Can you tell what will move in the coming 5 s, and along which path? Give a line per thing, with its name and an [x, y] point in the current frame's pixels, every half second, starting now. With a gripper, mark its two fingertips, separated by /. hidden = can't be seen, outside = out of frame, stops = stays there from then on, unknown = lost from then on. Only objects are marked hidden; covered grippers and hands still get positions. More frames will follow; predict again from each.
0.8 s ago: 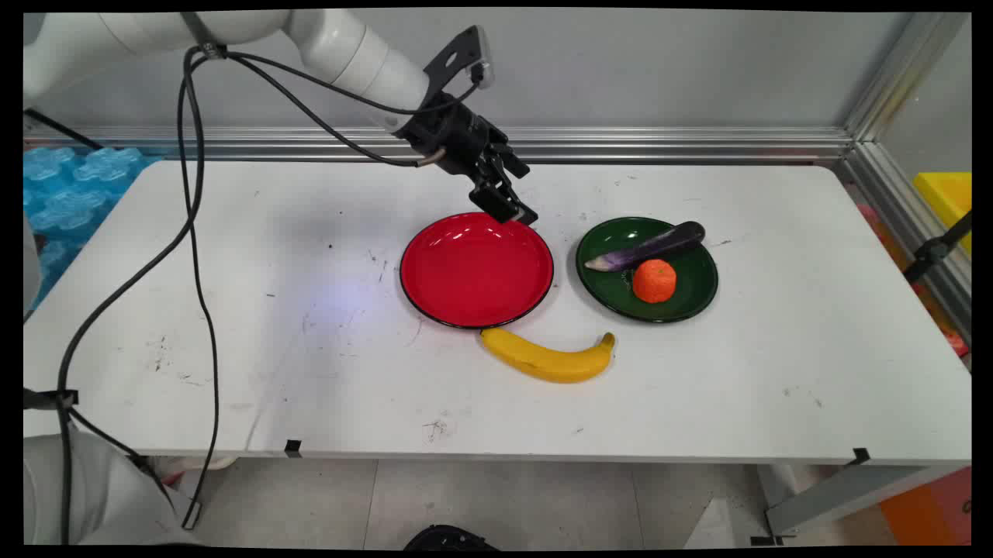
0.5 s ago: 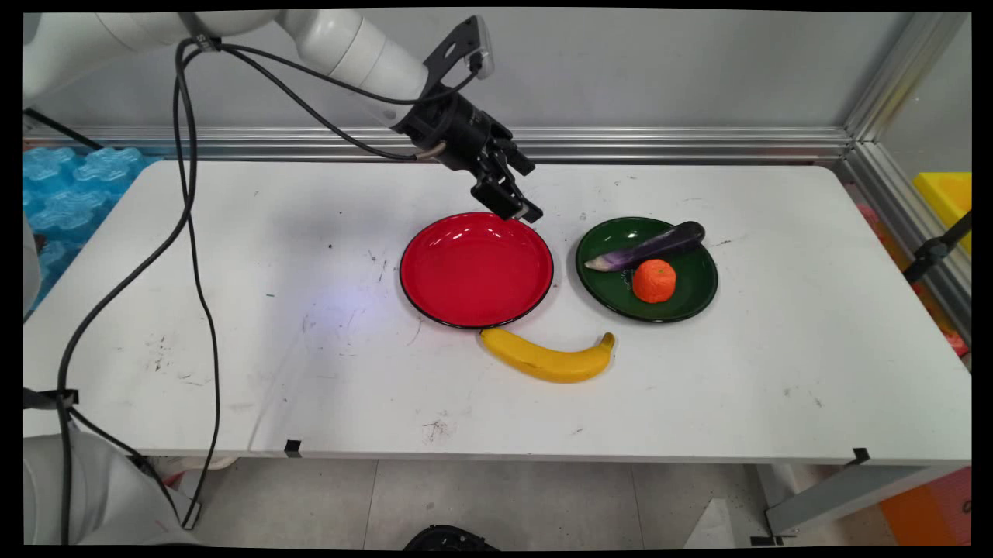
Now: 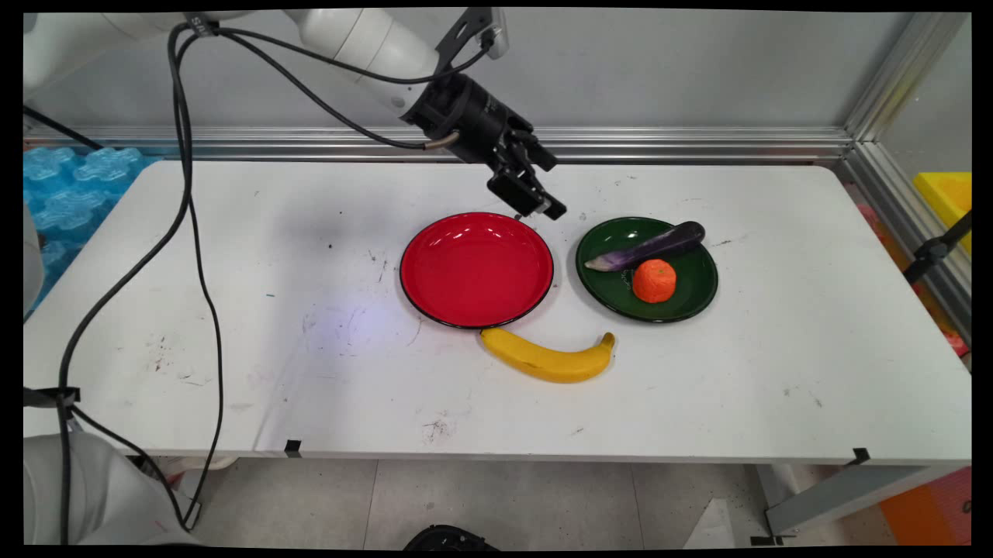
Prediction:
orange: [653, 281] [653, 281] [653, 281] [653, 281] [653, 281] [653, 281] [653, 281] [653, 281] [654, 282] [658, 277] [660, 258]
black robot gripper: [560, 212]/[552, 164] [603, 207]/[591, 157] [637, 227]/[631, 175] [657, 256]/[645, 202] [660, 275]/[648, 221] [660, 291]/[650, 238] [659, 298]/[651, 246] [664, 299]/[655, 252] [667, 297]/[660, 263] [670, 291]/[663, 261] [670, 270]/[663, 240]

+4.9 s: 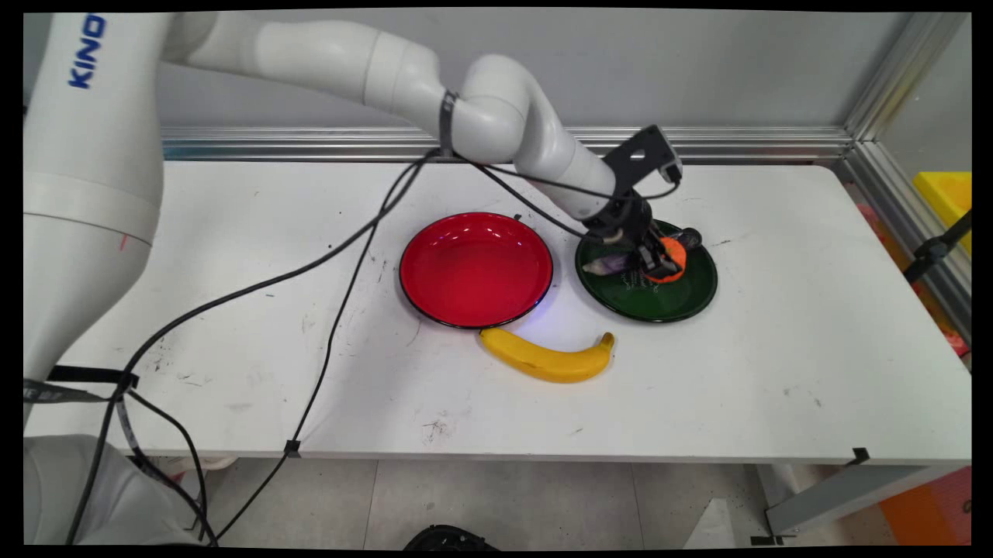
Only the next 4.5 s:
orange: [664, 260] [631, 239] [594, 219] [539, 222] [489, 229] [460, 249] [460, 261] [474, 271] [478, 283] [478, 290]
black robot gripper: [675, 273]/[667, 243] [642, 250]/[634, 220] [605, 230]/[597, 199] [549, 233]/[543, 202] [498, 242]/[495, 211] [468, 261]/[468, 230] [468, 275]/[468, 244] [482, 284]/[480, 253] [486, 296]/[485, 264] [486, 305]/[489, 271]

